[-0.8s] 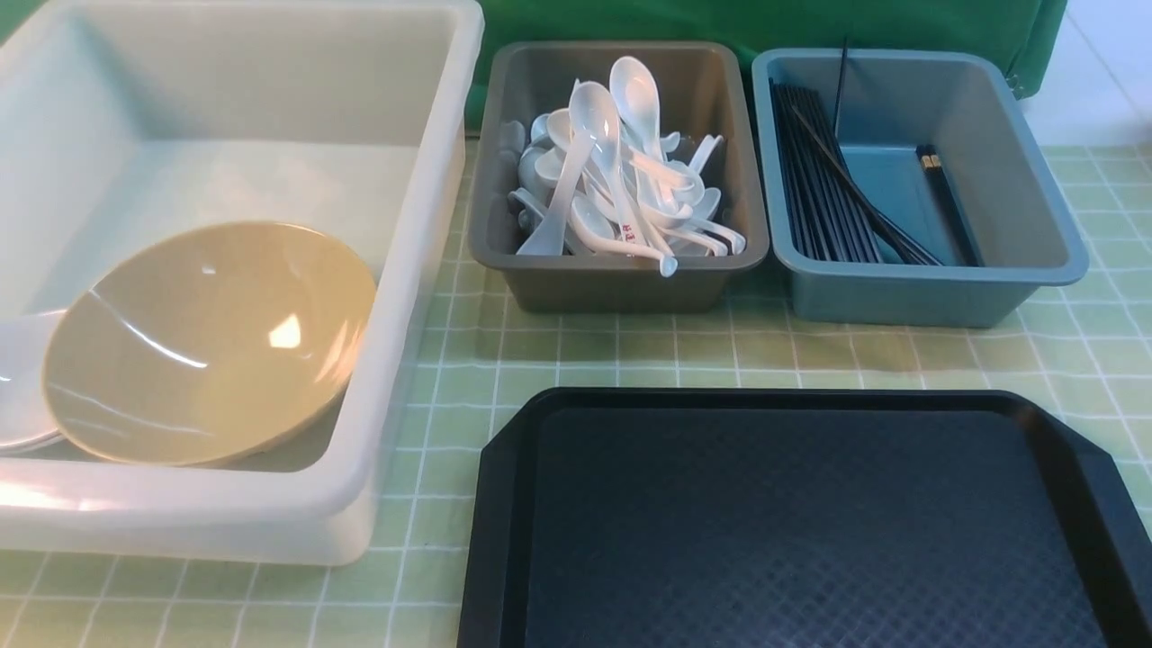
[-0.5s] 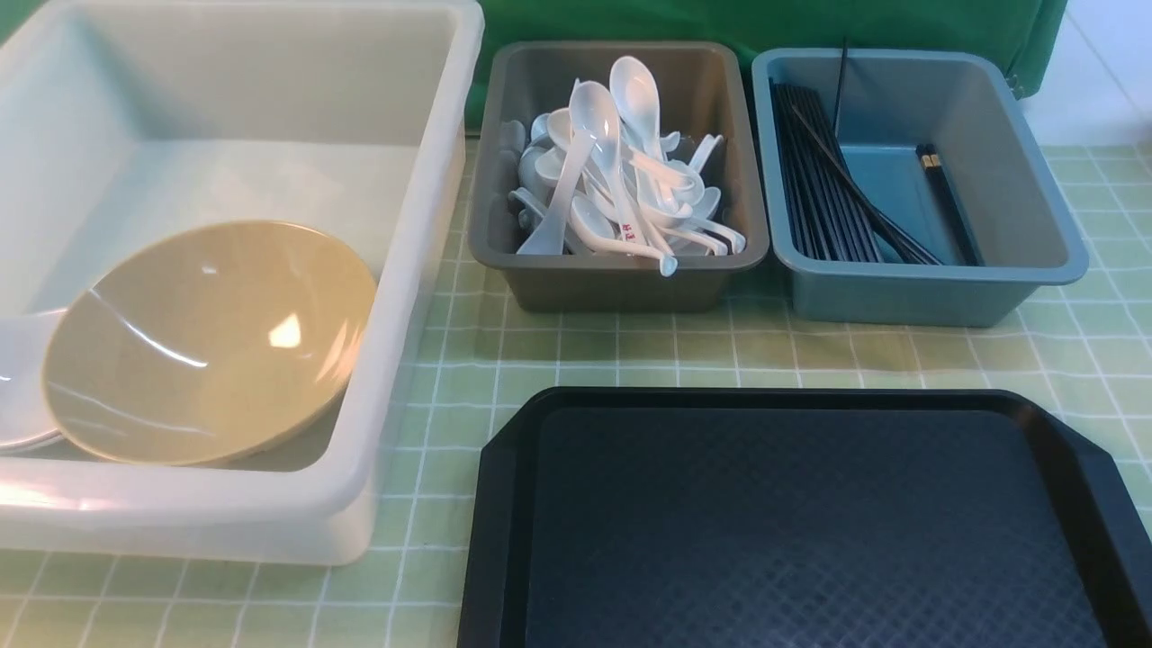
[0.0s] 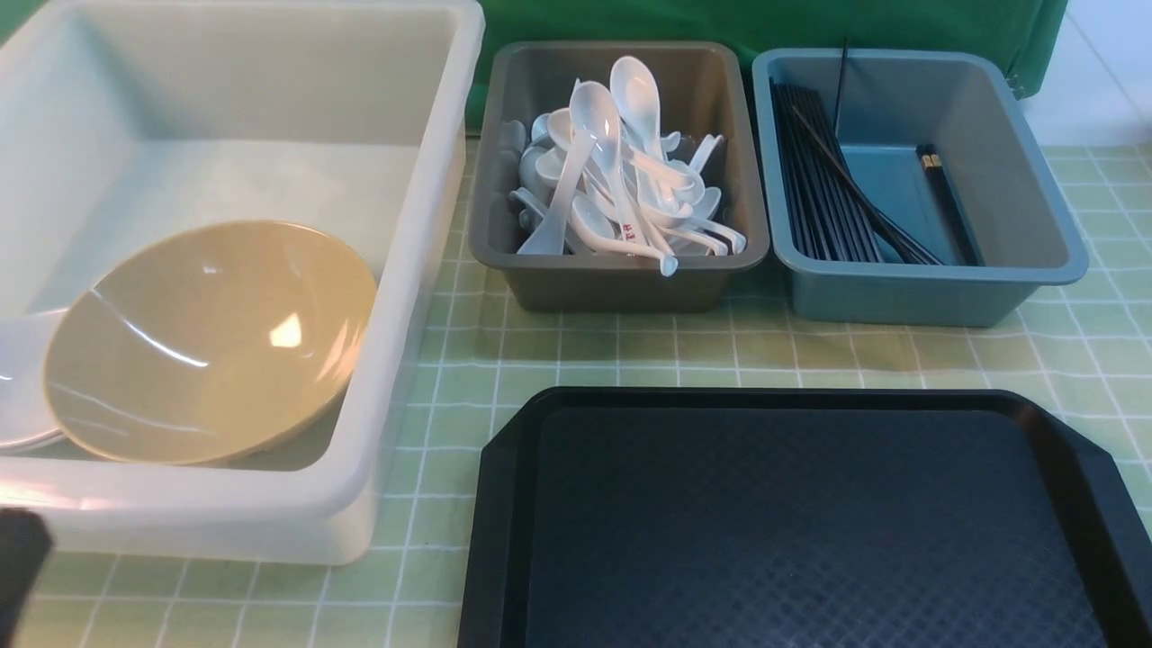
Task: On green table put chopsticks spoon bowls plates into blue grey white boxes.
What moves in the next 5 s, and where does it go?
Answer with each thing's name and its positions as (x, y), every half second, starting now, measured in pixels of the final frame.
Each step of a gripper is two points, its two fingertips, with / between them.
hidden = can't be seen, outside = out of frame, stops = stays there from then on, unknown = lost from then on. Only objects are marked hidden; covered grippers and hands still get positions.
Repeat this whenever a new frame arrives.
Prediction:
robot's left gripper: (31, 527)/(31, 527) (107, 588)/(107, 588) stops

